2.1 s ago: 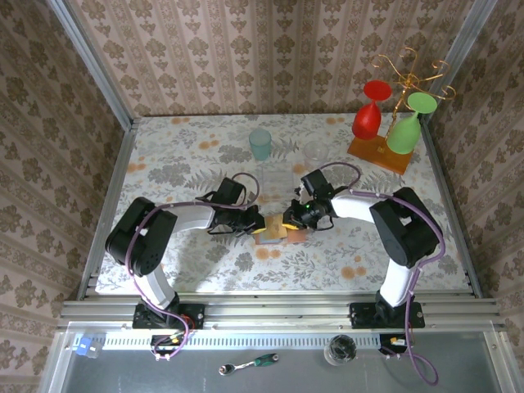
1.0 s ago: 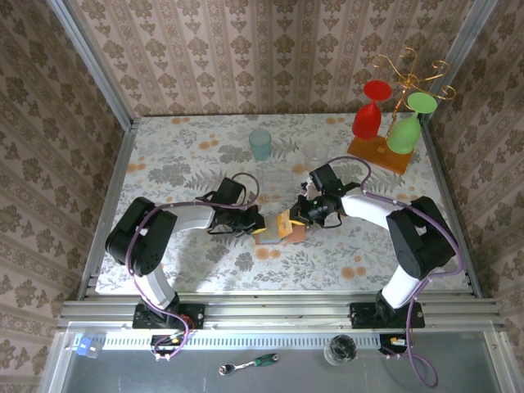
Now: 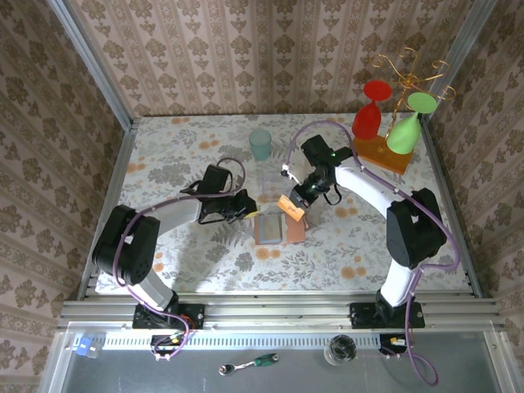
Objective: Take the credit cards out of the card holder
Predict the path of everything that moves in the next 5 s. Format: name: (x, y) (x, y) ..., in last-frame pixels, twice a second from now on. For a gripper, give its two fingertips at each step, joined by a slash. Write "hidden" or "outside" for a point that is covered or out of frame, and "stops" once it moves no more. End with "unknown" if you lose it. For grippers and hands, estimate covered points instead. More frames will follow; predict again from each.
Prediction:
orange credit card: (291, 208) (288, 193) (284, 175) (280, 183) (281, 190) stops
robot's left gripper: (258, 211)/(258, 211) (248, 205)/(248, 205) (245, 203)/(245, 203) (244, 203)/(244, 203) (244, 202)/(244, 202) (244, 202)/(244, 202) (244, 203)/(244, 203) (249, 206)/(249, 205) (253, 210)/(253, 209) (257, 217)/(257, 217) (257, 229)/(257, 229)
robot's right gripper: (293, 202)/(293, 202) (291, 185)/(291, 185) (285, 170)/(285, 170) (281, 177)/(281, 177) (281, 186)/(281, 186) (280, 189)/(280, 187) (277, 187)/(279, 182) (276, 176)/(278, 172) (278, 179)/(282, 178) (273, 204)/(280, 205) (272, 216)/(282, 218)

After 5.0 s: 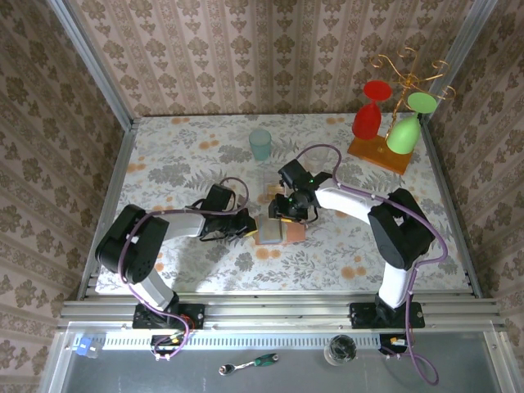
robot's left gripper: (257, 229)/(257, 229) (257, 229)/(257, 229) (258, 230)/(258, 230) (258, 230)/(258, 229) (258, 230)/(258, 230) (258, 230)/(258, 230) (256, 230)/(256, 230) (262, 223)/(262, 222) (265, 225)/(266, 224) stops
robot's right gripper: (272, 216)/(282, 218) (270, 220)/(282, 222) (267, 222)/(278, 224) (267, 224)/(277, 226) (269, 224)/(279, 226) (271, 225)/(281, 227) stops

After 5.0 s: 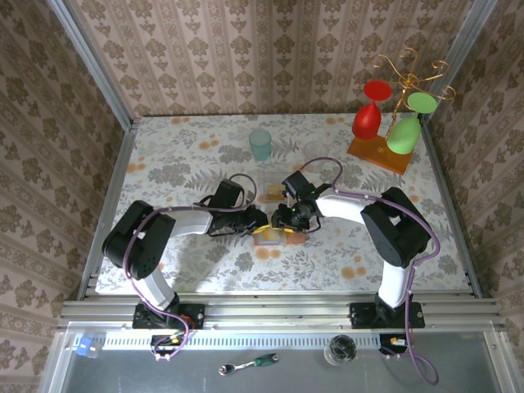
robot's left gripper: (266, 226)/(269, 224) (267, 224)/(270, 222) (268, 224)/(270, 223) (266, 226)/(268, 224) (268, 224)/(270, 223) (269, 223)/(271, 222) (284, 216)/(289, 214) (288, 219)/(295, 216) (288, 222)/(297, 219) (283, 220)/(290, 217) (262, 221)/(266, 219)
robot's right gripper: (274, 227)/(283, 229) (274, 227)/(283, 229) (274, 227)/(283, 229) (274, 227)/(283, 229) (274, 227)/(283, 229) (275, 220)/(284, 223) (294, 210)/(303, 213) (297, 208)/(307, 212) (298, 210)/(308, 213) (293, 213)/(302, 216) (277, 218)/(286, 220)

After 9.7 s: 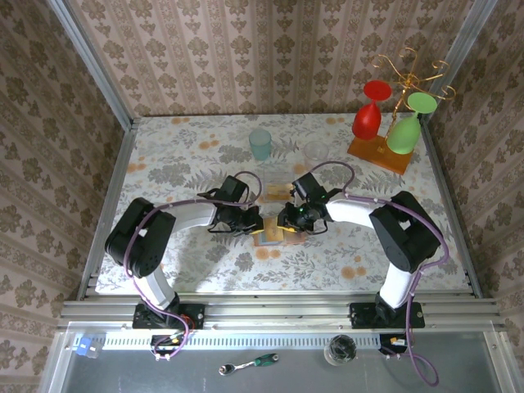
orange credit card: (274, 229) (274, 229) (276, 229) (281, 227) (283, 227) (284, 229) (285, 231) (286, 230) (287, 221) (288, 204) (286, 188)
robot's right gripper: (279, 225)/(284, 227) (278, 226)/(281, 228) (282, 226)/(283, 226) (288, 222)/(289, 222) (294, 224)/(294, 224) (291, 222)/(291, 222) (288, 226)/(289, 226) (287, 226)/(287, 226) (288, 216)/(288, 216) (291, 204)/(291, 204) (288, 179)/(288, 179)

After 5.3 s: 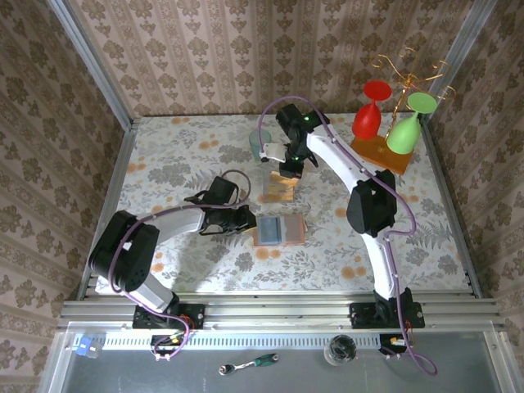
orange credit card: (284, 179) (282, 184) (281, 186) (279, 189) stops
robot's right gripper: (285, 175)/(285, 175) (283, 181)/(283, 180) (281, 180)/(283, 176) (274, 191)/(279, 187) (271, 207)/(277, 207) (269, 216)/(277, 217) (267, 219)/(276, 220) (264, 225)/(273, 227) (264, 227)/(273, 228) (267, 227)/(276, 228) (269, 227)/(278, 228)

